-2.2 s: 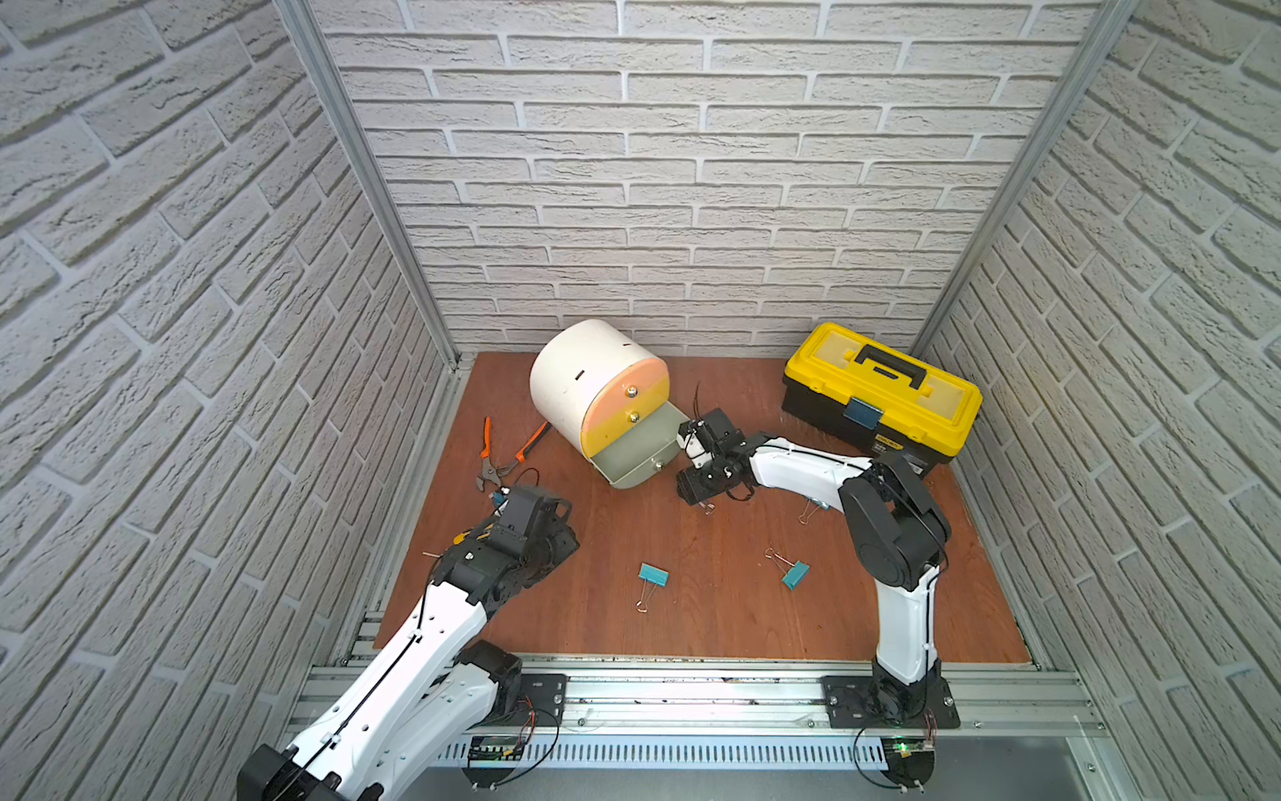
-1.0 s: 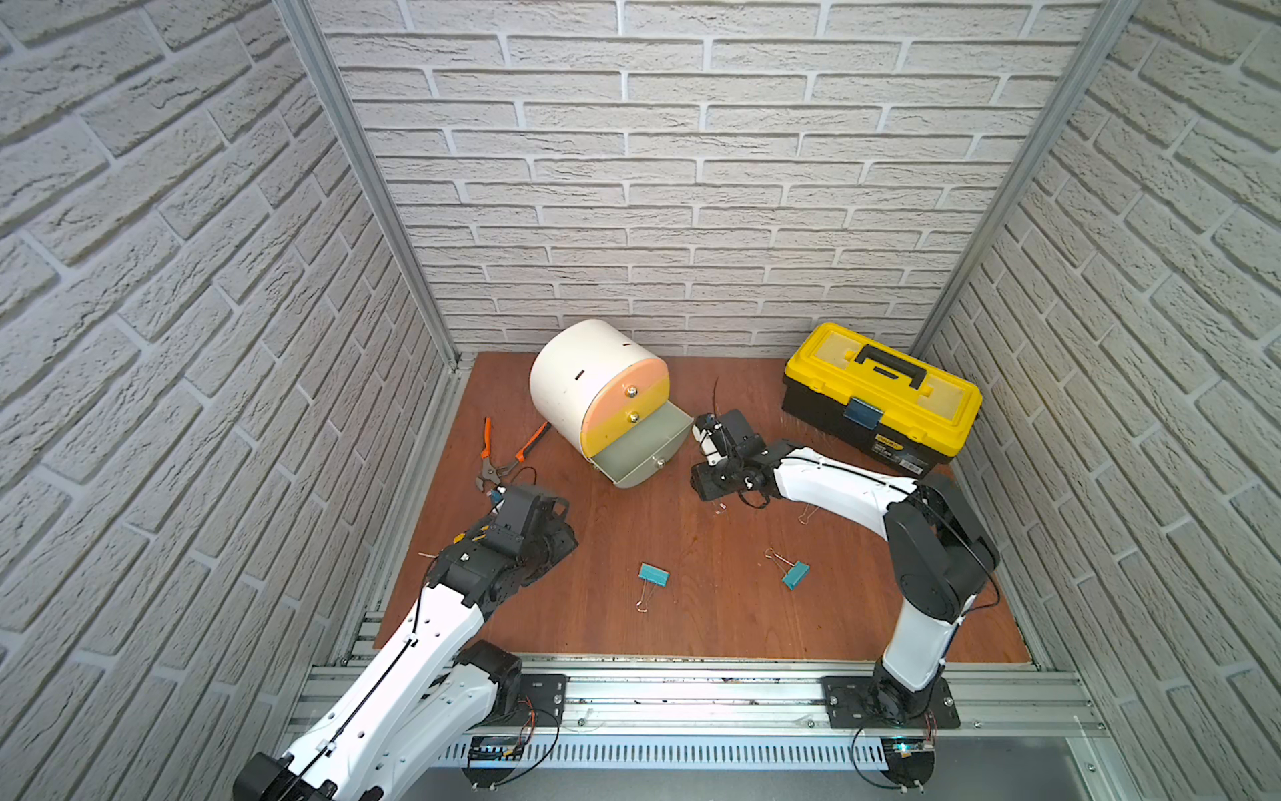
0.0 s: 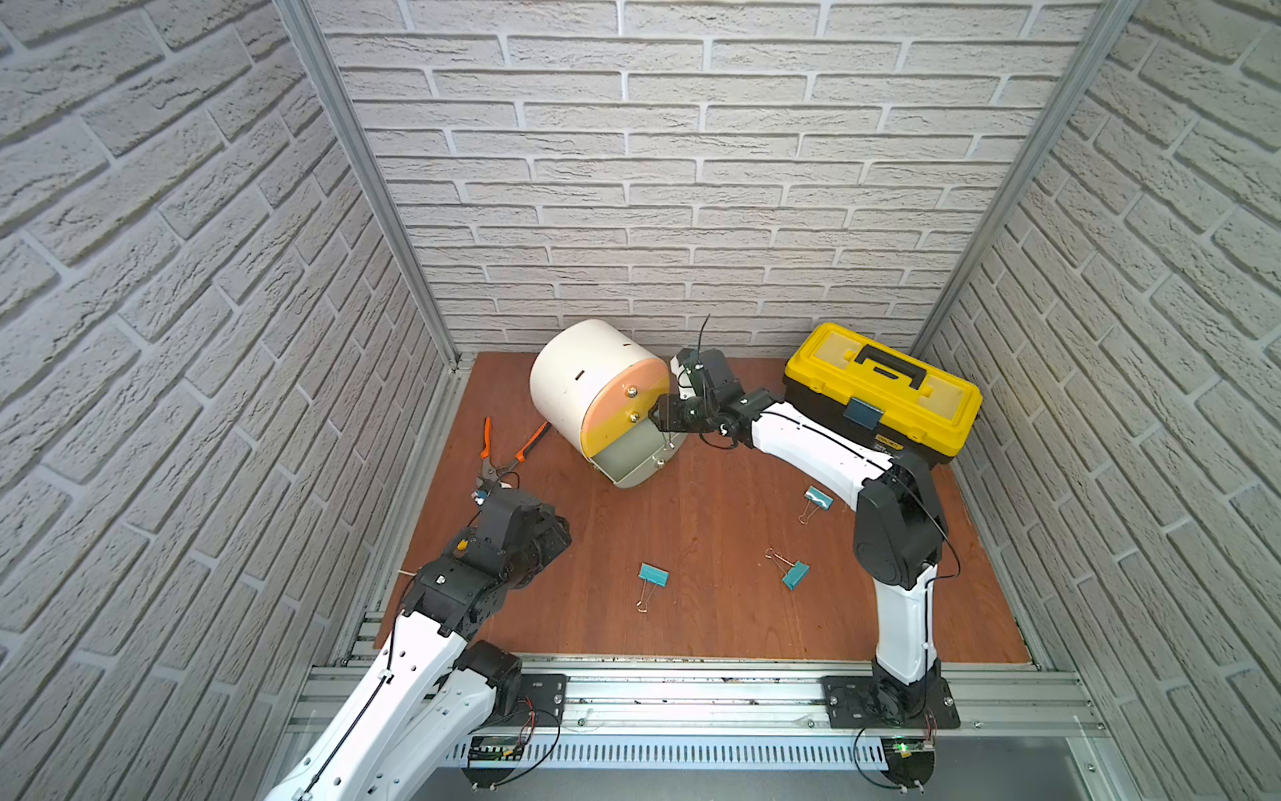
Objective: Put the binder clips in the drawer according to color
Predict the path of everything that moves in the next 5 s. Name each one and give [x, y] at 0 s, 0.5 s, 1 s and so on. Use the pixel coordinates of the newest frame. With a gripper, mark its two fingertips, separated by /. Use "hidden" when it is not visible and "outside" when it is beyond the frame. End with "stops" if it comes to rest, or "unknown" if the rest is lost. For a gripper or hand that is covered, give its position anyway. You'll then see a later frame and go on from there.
teal binder clip: [663, 423] [665, 409] [651, 428] [631, 457] stops
robot's left gripper: [548, 539]/[566, 523] [547, 540]/[566, 524] [546, 541]/[565, 524] [547, 537]/[566, 521] [562, 538]/[587, 523] [633, 538]/[662, 543] [653, 556]/[681, 571] [641, 565]/[671, 579] [639, 571]/[668, 585] [646, 574]/[665, 583] [648, 556]/[676, 568]
robot's right gripper: [652, 413]/[673, 414] [654, 398]/[673, 405] [651, 399]/[675, 408] [664, 412]/[688, 419] [677, 449]/[702, 451] [711, 476]/[738, 476] [744, 491]/[773, 491] stops

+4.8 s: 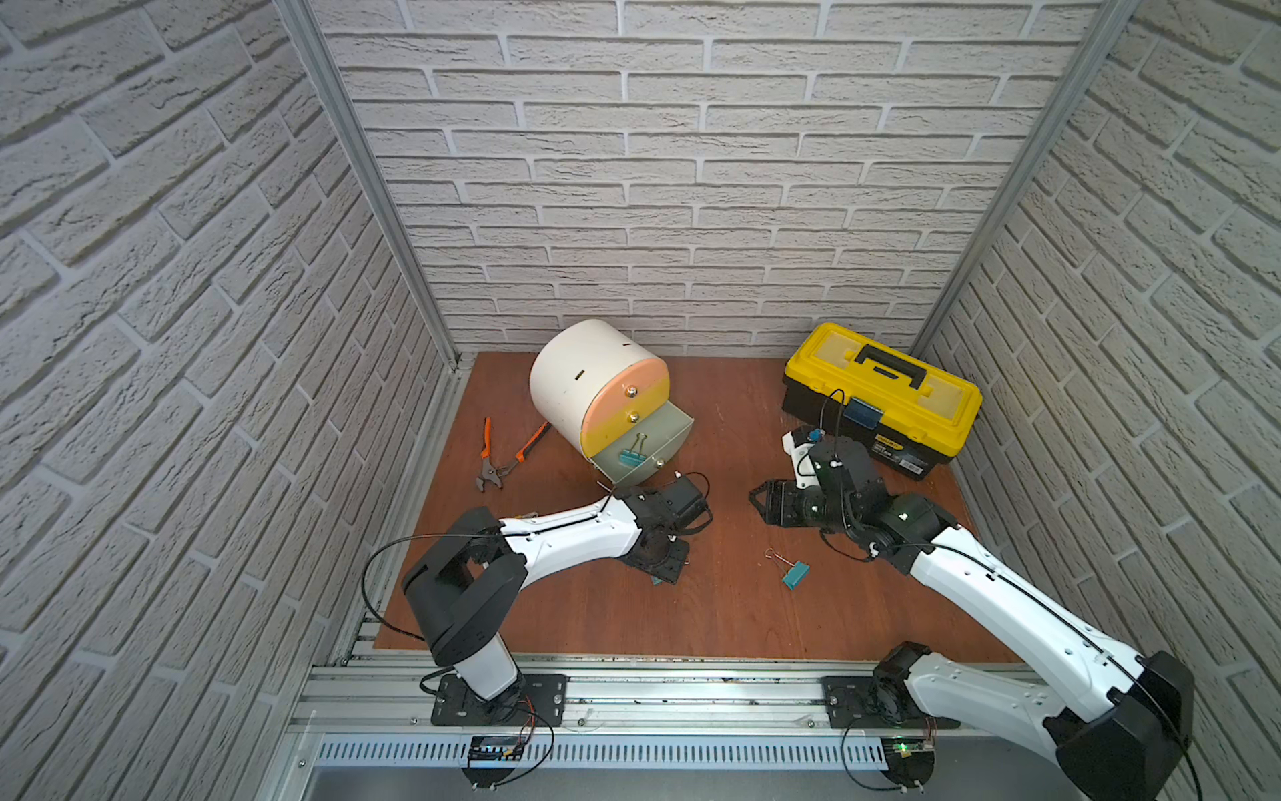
robot's left gripper: [648, 560]/[674, 571] [641, 556]/[670, 571] [647, 548]/[671, 571] [648, 554]/[672, 579] [646, 569]/[669, 595] [646, 566]/[671, 590] [648, 567]/[669, 585] [650, 545]/[671, 562] [628, 472]/[651, 487] [616, 454]/[636, 472] [610, 439]/[633, 462]

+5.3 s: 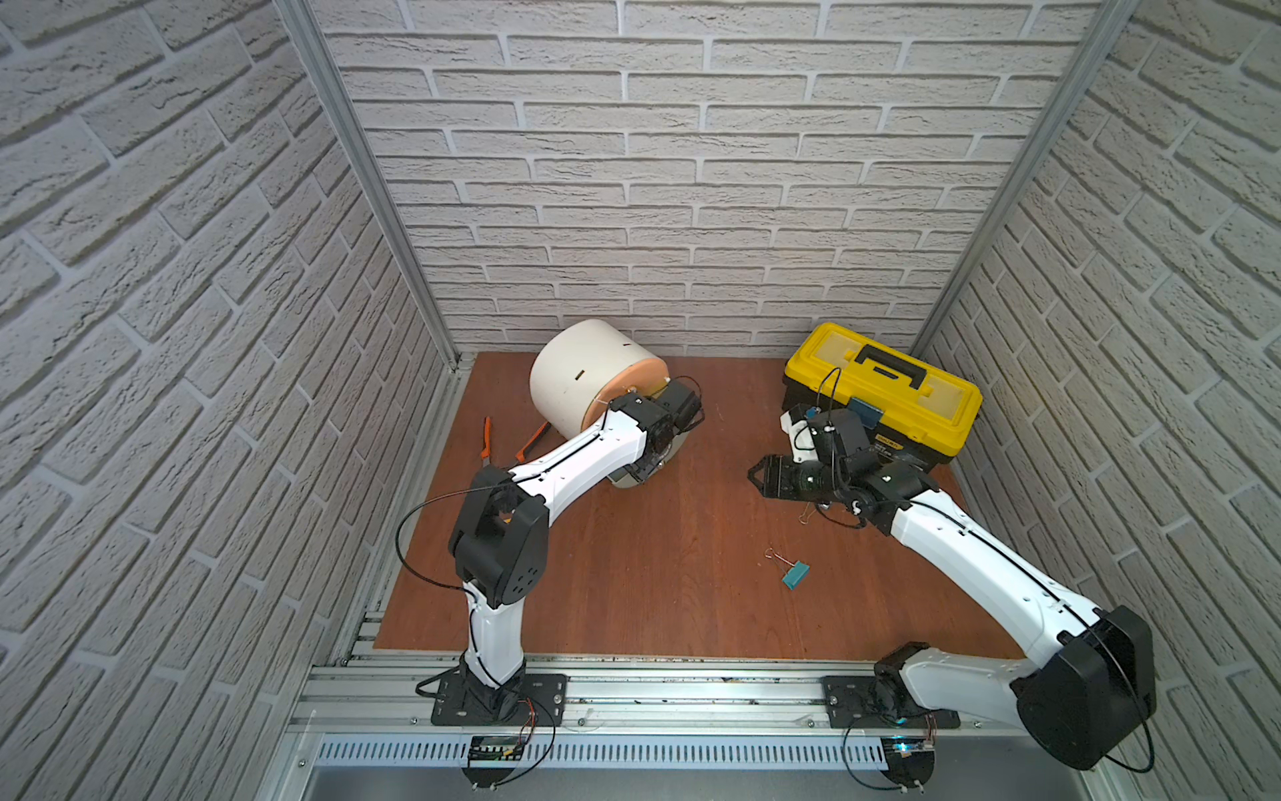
teal binder clip: [793, 573] [793, 573] [793, 573] [793, 573] [785, 578] hidden hidden [749, 509] [693, 453] [666, 423] [643, 437]
robot's left gripper: [611, 438]/[634, 462] [637, 447]/[665, 469] [634, 497]/[669, 505] [589, 510]/[625, 503] [574, 514]/[608, 503] [575, 516]/[609, 505] [573, 519]/[607, 508] [561, 520]/[593, 505] [561, 520]/[591, 500] [569, 512]/[597, 492] [568, 513]/[596, 492]
robot's right gripper: [750, 475]/[777, 477] [763, 509]/[793, 514] [773, 536]/[806, 543] [774, 555]/[808, 561] [765, 566]/[797, 570] [769, 589]/[803, 587] [769, 584]/[797, 582] [740, 524]/[766, 522] [684, 459]/[709, 457] [659, 429]/[682, 432] [652, 419]/[677, 425]

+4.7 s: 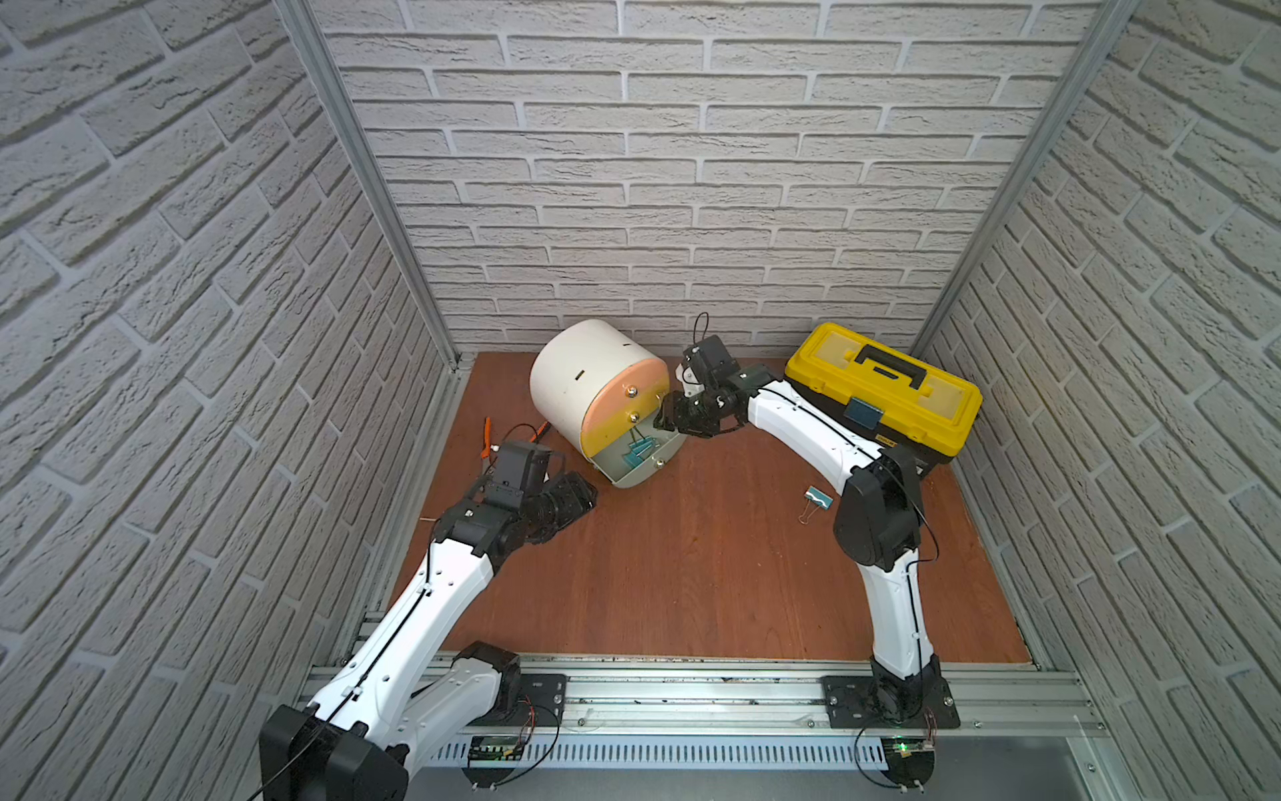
teal binder clip: [663, 419] [631, 449] stops
teal binder clip: [817, 499] [817, 499] [817, 499] [817, 499] [817, 499] [817, 499] [817, 499] [817, 499] [803, 479] [787, 455] [742, 413]
robot's left gripper: [569, 512]/[597, 492] [568, 513]/[596, 492] [569, 505]/[598, 485] [594, 500]/[625, 485] [616, 497]/[647, 485] [627, 497]/[659, 486] [627, 496]/[658, 486] [626, 496]/[657, 485] [625, 496]/[657, 486] [623, 495]/[655, 484] [589, 499]/[619, 483]
robot's right gripper: [656, 425]/[678, 429] [651, 419]/[678, 425] [673, 425]/[700, 430] [728, 444]/[757, 450] [763, 465]/[793, 473] [796, 482]/[829, 495] [804, 486]/[837, 501] [804, 491]/[836, 506] [806, 489]/[832, 501] [799, 478]/[822, 489] [735, 394]/[757, 405]

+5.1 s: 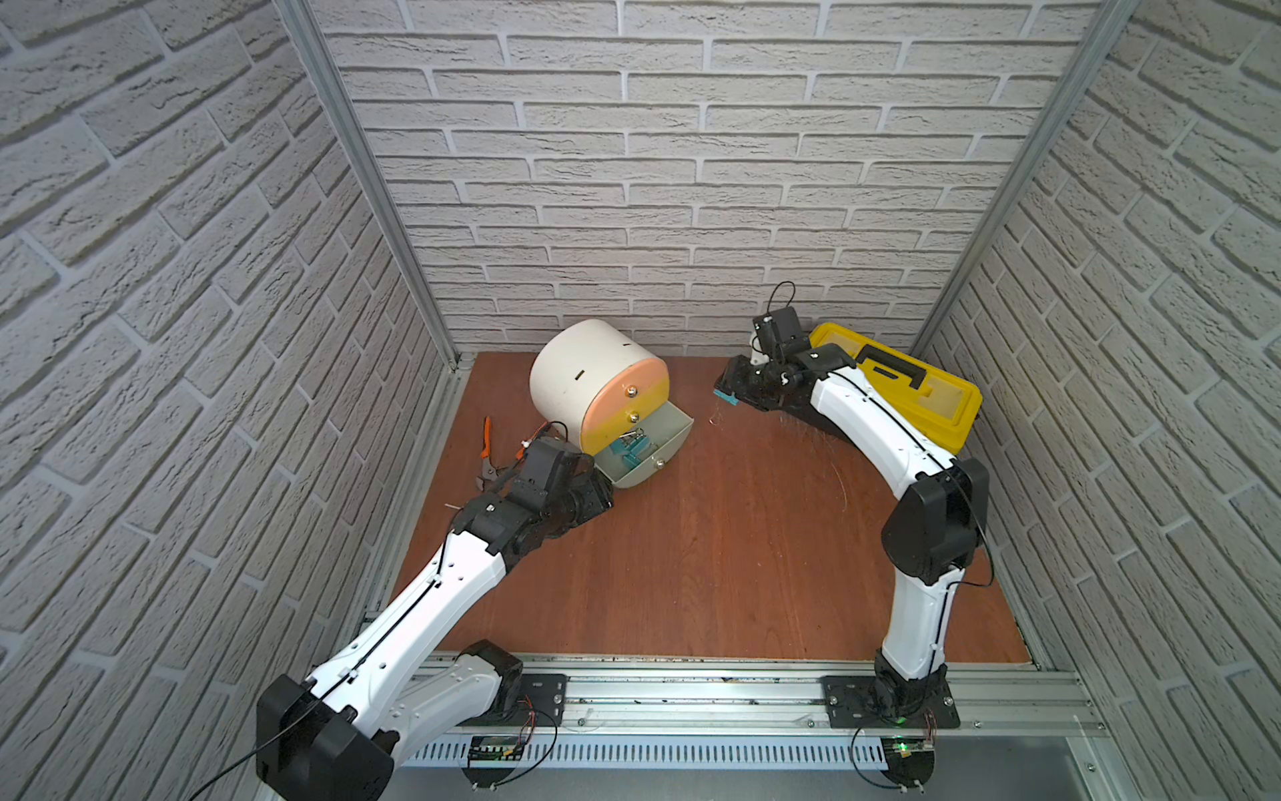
teal binder clip: [725, 398] [676, 405] [661, 420] [654, 439] [654, 439] [654, 439] [654, 439] hidden hidden hidden hidden
robot's left gripper: [582, 505]/[612, 488] [564, 525]/[592, 505] [558, 533]/[586, 511] [557, 534]/[585, 512] [558, 530]/[586, 508] [557, 527]/[584, 504] [556, 525]/[583, 502] [556, 524]/[583, 501] [555, 523]/[582, 500] [551, 524]/[578, 500] [545, 526]/[572, 500]
robot's right gripper: [717, 385]/[739, 395] [661, 396]/[681, 405] [657, 395]/[680, 407] [656, 396]/[680, 408] [675, 428]/[692, 434] [681, 459]/[682, 459] [670, 462]/[671, 462] [664, 455]/[664, 455] [653, 446]/[654, 446] [640, 435]/[641, 435] [635, 432]/[635, 432]

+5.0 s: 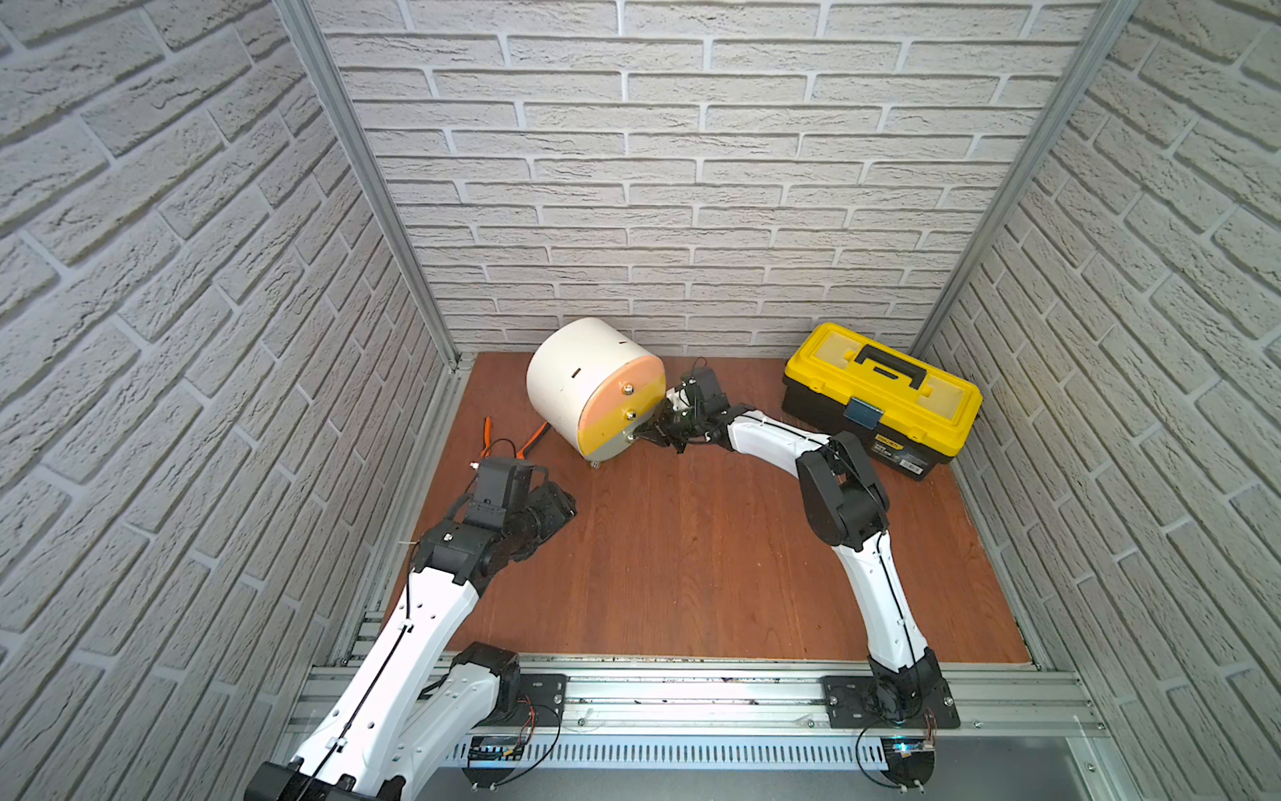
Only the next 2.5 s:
robot's left gripper: [545, 526]/[572, 500] [492, 483]/[543, 458] [460, 467]/[515, 455] [465, 511]/[517, 502] [479, 481]/[528, 478] [475, 470]/[523, 465]
robot's right gripper: [635, 432]/[635, 432] [691, 437]/[711, 440] [787, 421]/[831, 411] [824, 483]/[866, 480] [817, 467]/[866, 467] [815, 462]/[864, 462]

